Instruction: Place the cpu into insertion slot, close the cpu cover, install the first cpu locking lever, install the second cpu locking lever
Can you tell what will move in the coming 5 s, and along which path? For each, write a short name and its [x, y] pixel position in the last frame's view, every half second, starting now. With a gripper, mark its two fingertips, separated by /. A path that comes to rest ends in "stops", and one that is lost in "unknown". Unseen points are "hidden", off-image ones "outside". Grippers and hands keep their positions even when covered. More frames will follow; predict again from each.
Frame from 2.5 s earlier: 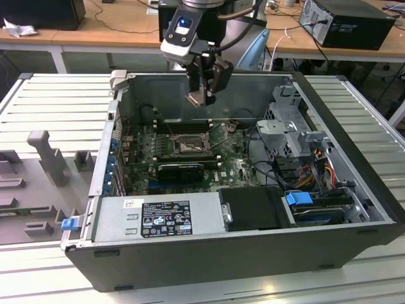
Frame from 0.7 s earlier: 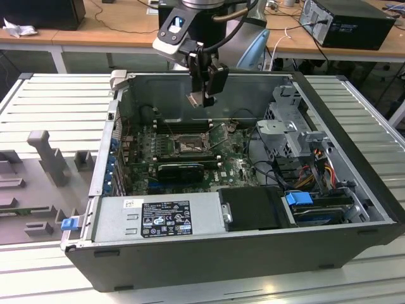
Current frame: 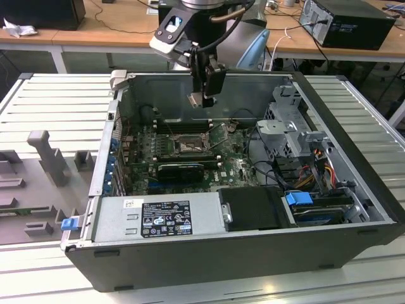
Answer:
silver cpu chip: [202, 99] [202, 99] [202, 101] [202, 106] [202, 109] [202, 111] [200, 114] [196, 117] [194, 120] [193, 123] [193, 126]
gripper: [206, 107]/[199, 94] [206, 107]/[200, 94] [205, 109]/[201, 96] [205, 114]/[201, 100] [205, 116]/[201, 103] [204, 119]/[201, 106] [204, 123]/[200, 110] [197, 125]/[194, 112] [194, 127]/[191, 114] [194, 131]/[191, 118] [194, 135]/[191, 121]

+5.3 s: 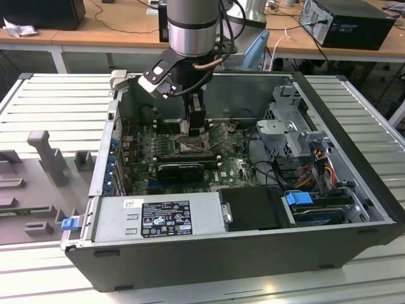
silver cpu chip: [192, 127] [192, 130] [192, 133] [191, 134] [191, 135] [191, 135] [191, 136] [191, 138] [191, 140] stops
gripper: [193, 136]/[191, 122] [193, 139]/[190, 126] [193, 141]/[190, 128] [192, 143]/[190, 129] [192, 143]/[190, 130] [192, 143]/[189, 130] [192, 144]/[190, 131] [191, 146]/[189, 133] [191, 147]/[189, 134] [191, 149]/[189, 136] [191, 150]/[189, 138]

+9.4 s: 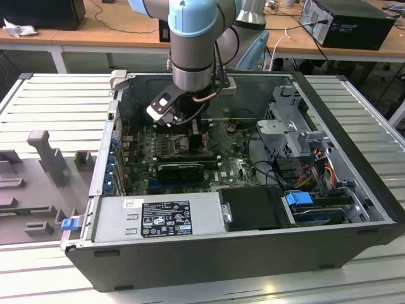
gripper: [193, 152]/[191, 137] [193, 154]/[191, 139] [193, 153]/[191, 138] [193, 152]/[191, 137] [193, 153]/[191, 138] [193, 153]/[191, 138] [193, 151]/[191, 136] [193, 150]/[191, 136] [193, 146]/[192, 139] [192, 142]/[192, 142] [192, 140]/[192, 140]

